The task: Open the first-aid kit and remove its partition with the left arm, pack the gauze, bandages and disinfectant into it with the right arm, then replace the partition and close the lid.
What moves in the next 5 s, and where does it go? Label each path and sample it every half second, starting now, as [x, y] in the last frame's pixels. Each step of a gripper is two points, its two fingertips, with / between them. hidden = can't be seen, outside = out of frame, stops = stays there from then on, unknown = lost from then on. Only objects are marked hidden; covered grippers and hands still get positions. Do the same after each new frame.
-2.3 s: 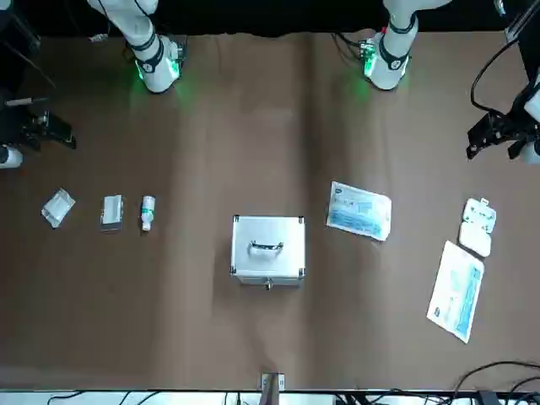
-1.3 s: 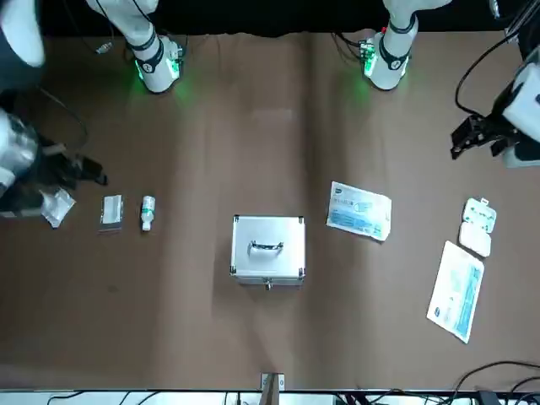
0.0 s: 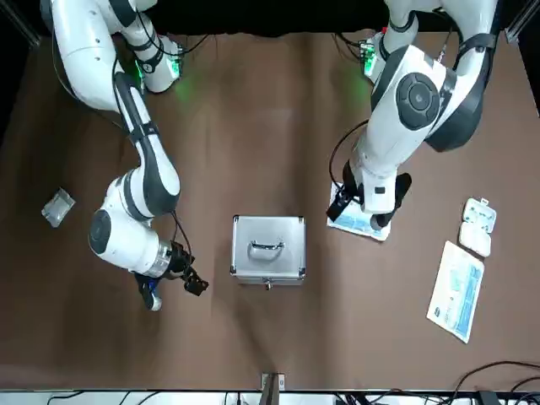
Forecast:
left gripper: [202, 292]/[207, 285] [213, 293]/[208, 265] [226, 291]/[220, 259] [237, 288]/[230, 256] [240, 287]/[233, 255] stops
right gripper: [329, 217]/[333, 220] [309, 229]/[314, 231] [291, 237]/[297, 238] [284, 244]/[289, 245] [275, 246]/[281, 247] [272, 250]/[278, 251] [269, 253]/[275, 254] [269, 252]/[275, 253] [269, 248]/[275, 249] stops

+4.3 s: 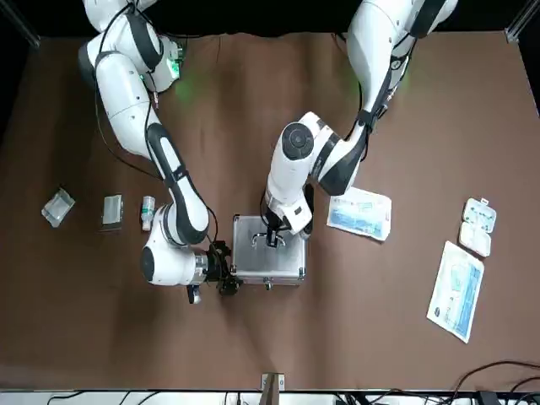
right gripper: [269, 246]/[275, 246] [269, 245]/[275, 246] [269, 245]/[275, 246] [269, 236]/[275, 237] [268, 227]/[273, 228] [267, 218]/[272, 219] [266, 212]/[271, 212] [264, 205]/[269, 206] [263, 201]/[268, 202] [261, 197]/[266, 198] [260, 195]/[265, 196]

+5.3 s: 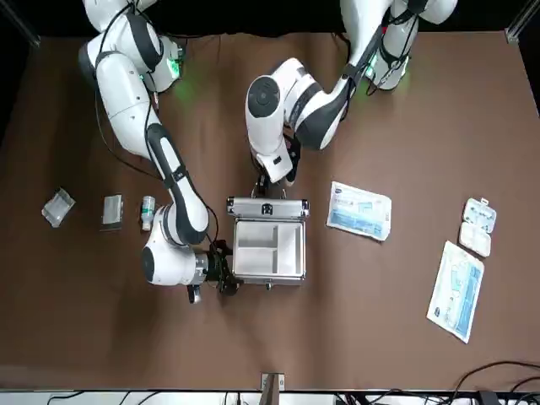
silver first-aid case with hinged lid: [268, 241] [268, 237] [268, 235] [268, 234] [268, 233] [268, 229] stops
left gripper: [242, 283]/[233, 252] [242, 283]/[233, 252] [242, 283]/[233, 252] [242, 283]/[233, 252] [242, 283]/[233, 252] [242, 283]/[233, 252] [242, 283]/[233, 252] [241, 282]/[233, 251] [223, 274]/[211, 246] [204, 266]/[188, 241] [166, 258]/[163, 249]
right gripper: [259, 193]/[264, 194] [258, 189]/[263, 190] [257, 187]/[262, 188] [257, 185]/[262, 186] [257, 184]/[262, 184] [260, 173]/[266, 174] [261, 149]/[267, 149] [284, 152]/[290, 153] [299, 164]/[305, 167] [314, 178]/[320, 181] [302, 195]/[307, 200]

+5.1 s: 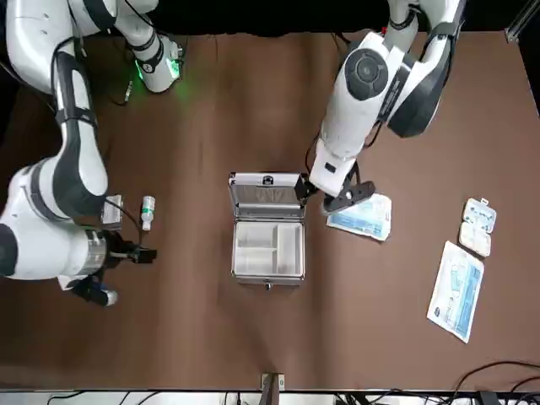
left gripper: [155, 256]/[156, 251] [151, 243]/[151, 238] [146, 230]/[145, 225] [151, 218]/[149, 213] [154, 213]/[147, 210] [155, 210]/[144, 209] [155, 208]/[141, 208] [153, 208]/[140, 208] [150, 209]/[137, 210] [147, 211]/[134, 213] [146, 212]/[132, 213]
right gripper: [298, 200]/[303, 205] [290, 211]/[295, 217] [282, 221]/[287, 230] [274, 231]/[278, 239] [269, 241]/[273, 251] [264, 240]/[268, 250] [260, 239]/[264, 249] [259, 241]/[262, 251] [259, 243]/[262, 252] [260, 242]/[263, 250] [262, 240]/[265, 246]

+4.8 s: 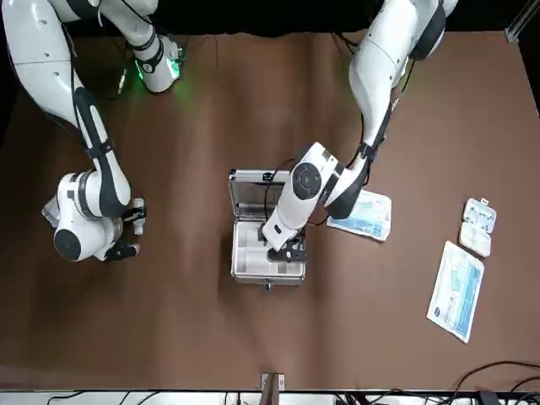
small white disinfectant bottle: [138, 216] [138, 216] [138, 217] [138, 217] [139, 217] [139, 218] [140, 218] [140, 219] [141, 220] [141, 220] [148, 224]
left gripper: [146, 212]/[132, 213] [146, 212]/[132, 214] [146, 212]/[132, 214] [146, 213]/[132, 214] [146, 213]/[133, 214] [147, 214]/[133, 215] [147, 214]/[134, 215] [148, 215]/[134, 216] [148, 216]/[135, 217] [149, 216]/[135, 218] [156, 220]/[143, 221]

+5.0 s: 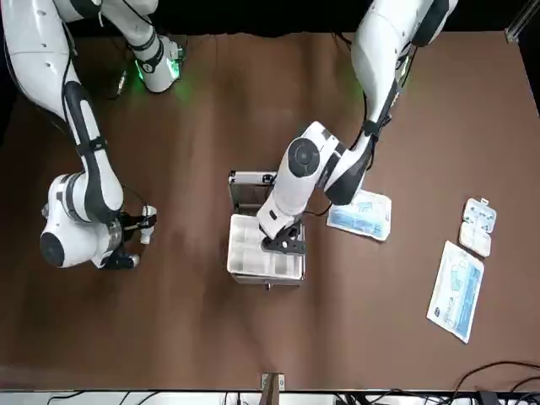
white partition tray: [266, 246] [296, 263] [327, 273] [351, 281] [357, 294] [358, 305] stops
small white disinfectant bottle: [148, 224] [175, 225] [206, 233] [234, 246] [244, 245] [255, 254] [254, 260] stops
left gripper: [156, 220]/[143, 221] [183, 222]/[169, 222] [215, 229]/[202, 228] [243, 241]/[231, 238] [254, 240]/[241, 236] [262, 240]/[247, 233] [258, 241]/[246, 235] [222, 245]/[216, 241] [158, 245]/[150, 243] [121, 242]/[114, 239] [120, 230]/[108, 229]
right gripper: [262, 235]/[265, 239] [292, 245]/[295, 250] [324, 254]/[327, 259] [350, 265]/[352, 270] [355, 278]/[356, 283] [355, 289]/[357, 294] [353, 291]/[355, 299] [366, 283]/[370, 297] [404, 233]/[408, 245] [411, 203]/[413, 214] [410, 194]/[413, 206]

